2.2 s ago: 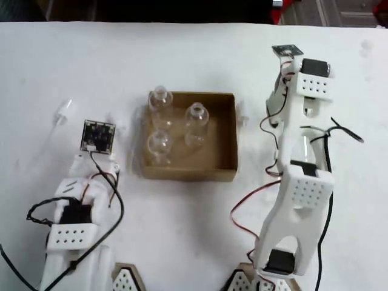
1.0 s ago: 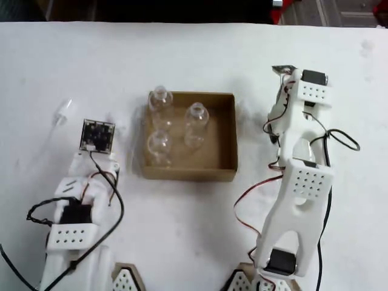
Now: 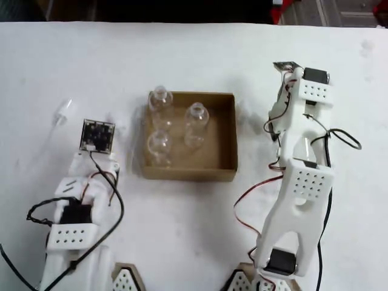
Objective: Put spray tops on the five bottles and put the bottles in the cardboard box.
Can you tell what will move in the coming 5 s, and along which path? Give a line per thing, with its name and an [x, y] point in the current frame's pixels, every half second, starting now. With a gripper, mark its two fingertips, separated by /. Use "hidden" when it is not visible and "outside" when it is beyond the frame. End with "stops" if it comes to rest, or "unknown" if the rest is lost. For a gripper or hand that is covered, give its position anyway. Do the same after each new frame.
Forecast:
clear plastic bottle: [285, 152] [283, 137] [258, 130] [236, 112] [222, 93] [218, 95] [219, 100] [220, 105] [220, 108] stops
right gripper: [275, 139]/[287, 140] [279, 107]/[292, 108] [256, 93]/[270, 92] [234, 77]/[248, 74] [219, 67]/[233, 62] [215, 70]/[229, 66] [217, 74]/[230, 70] [220, 76]/[233, 73] [219, 79]/[233, 76] [227, 82]/[244, 79] [262, 86]/[280, 87]

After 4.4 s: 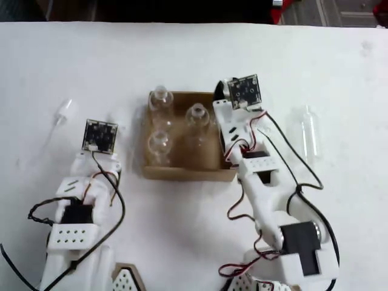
right gripper: [221, 81]/[236, 78] [255, 85]/[273, 85] [289, 90]/[309, 93] [297, 98]/[319, 103] [299, 107]/[319, 112] [298, 109]/[319, 112] [295, 116]/[315, 115] [297, 113]/[316, 112] [297, 113]/[316, 111] [297, 115]/[316, 113] [296, 118]/[311, 116]

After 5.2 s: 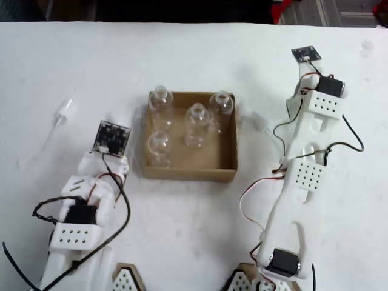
clear plastic bottle: [308, 136] [313, 135] [337, 123] [343, 110] [320, 119] [286, 137] [257, 140] [231, 136] [221, 139] stops
right gripper: [296, 119]/[309, 118] [303, 113]/[315, 113] [335, 89]/[348, 92] [348, 69]/[361, 73] [324, 73]/[339, 76] [286, 84]/[304, 84] [254, 92]/[272, 91] [225, 103]/[240, 100] [215, 113]/[229, 108] stops

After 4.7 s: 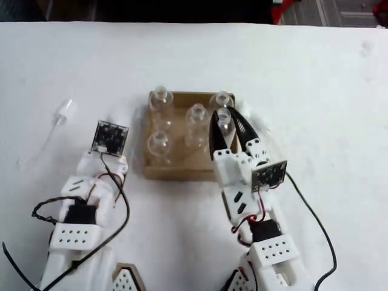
clear plastic bottle: [221, 138] [220, 139] [219, 140] [219, 141] [219, 143] [219, 145] [220, 147] [220, 146] [222, 146] [224, 149] [224, 150]
right gripper: [215, 110]/[229, 107] [214, 112]/[227, 108] [212, 113]/[225, 108] [211, 115]/[224, 110] [212, 118]/[225, 113] [212, 123]/[224, 118] [210, 127]/[223, 123] [209, 128]/[221, 123] [210, 135]/[235, 123] [212, 140]/[235, 128] [215, 144]/[239, 131]

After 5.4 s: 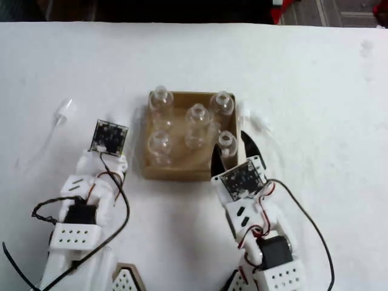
left gripper: [107, 156]/[113, 158] [107, 156]/[113, 158] [104, 156]/[110, 157] [87, 141]/[94, 143] [70, 127]/[77, 129] [60, 112]/[71, 117] [56, 107]/[73, 111] [56, 109]/[73, 113] [58, 111]/[72, 117] [58, 101]/[69, 107] [64, 75]/[77, 80]
right gripper: [216, 144]/[241, 130] [253, 173]/[266, 169] [279, 182]/[287, 184] [278, 181]/[285, 183] [277, 180]/[284, 182] [277, 180]/[283, 182] [267, 182]/[273, 182] stops

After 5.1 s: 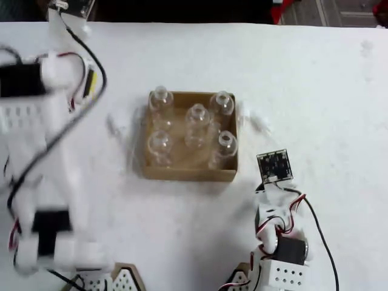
white spray top with tube: hidden [130, 30] [162, 13] [171, 16] [172, 27] [166, 42] [160, 56] [154, 68] [153, 74] [153, 86] [153, 89]
left gripper: [68, 70]/[82, 73] [129, 15]/[149, 20] [162, 0]/[178, 3] [170, 2]/[185, 5] [170, 12]/[185, 16] [164, 28]/[178, 31] [158, 44]/[171, 46] [151, 55]/[165, 57] [150, 61]/[164, 62] [150, 74]/[163, 75] [150, 76]/[163, 78]

